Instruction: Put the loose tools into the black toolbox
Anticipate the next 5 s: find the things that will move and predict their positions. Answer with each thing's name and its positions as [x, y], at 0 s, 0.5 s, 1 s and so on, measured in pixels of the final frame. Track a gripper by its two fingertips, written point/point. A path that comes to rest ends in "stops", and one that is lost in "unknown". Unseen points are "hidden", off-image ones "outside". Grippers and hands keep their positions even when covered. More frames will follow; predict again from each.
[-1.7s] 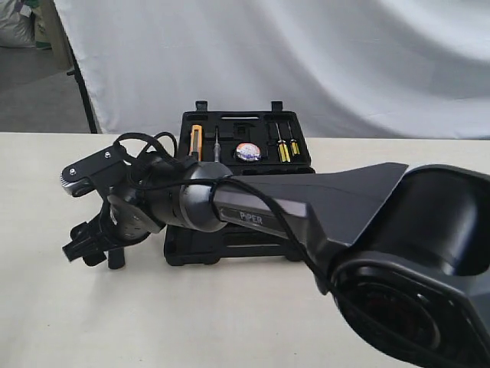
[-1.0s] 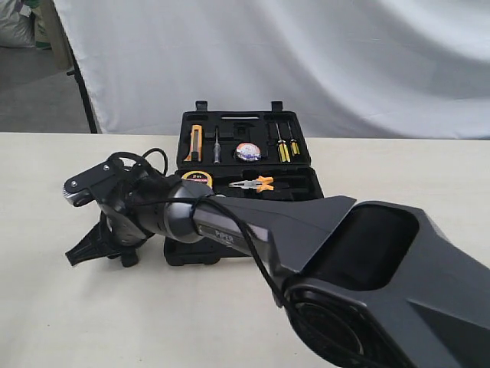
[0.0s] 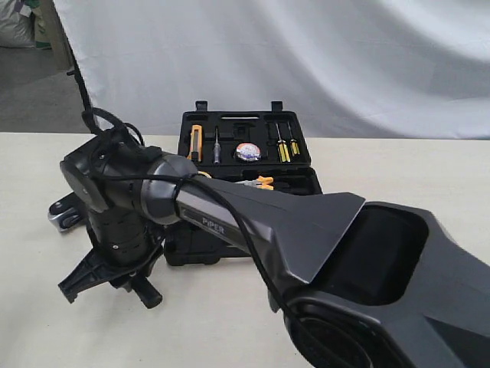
claw hammer with black handle: [121, 256] [143, 304] [161, 340] [164, 343] [176, 350] [188, 351] [198, 351] [252, 322] [307, 275] [298, 199] [277, 196]
robot's right gripper: [121, 287]/[140, 273] [146, 346]/[164, 325] outside outside [150, 349]/[180, 306] [125, 347]/[155, 310] [149, 336]/[158, 324] [187, 308]/[194, 295] [249, 272]/[254, 261] [246, 189]/[250, 179] [235, 190]/[237, 181]

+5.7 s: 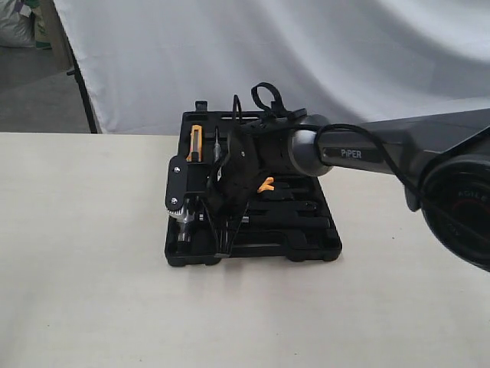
claw hammer with black handle: [250, 221] [250, 221] [250, 221] [250, 228] [250, 229] [250, 228] [250, 229] [250, 229] [250, 231] stops
robot's right gripper: [211, 224]/[211, 214] [188, 204]/[196, 170] [202, 223]/[202, 223] [204, 191]/[204, 191] [240, 245]/[240, 245] [229, 177]/[229, 177] [231, 244]/[231, 244] [221, 149]/[221, 149] [227, 238]/[227, 238] [238, 149]/[238, 149] [280, 182]/[280, 182]

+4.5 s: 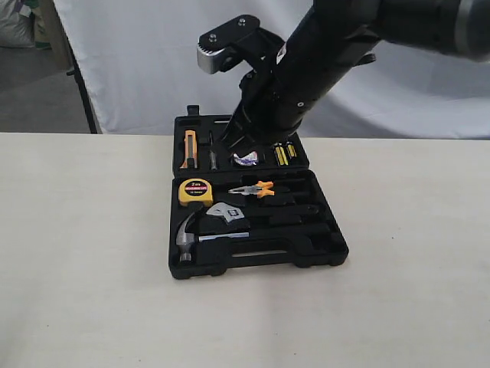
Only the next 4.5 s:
robot's right gripper: [238, 149]/[238, 149] [280, 182]/[280, 182] [337, 293]/[337, 293] [409, 324]/[409, 324] [408, 302]/[408, 302] [445, 272]/[445, 272] outside outside stops

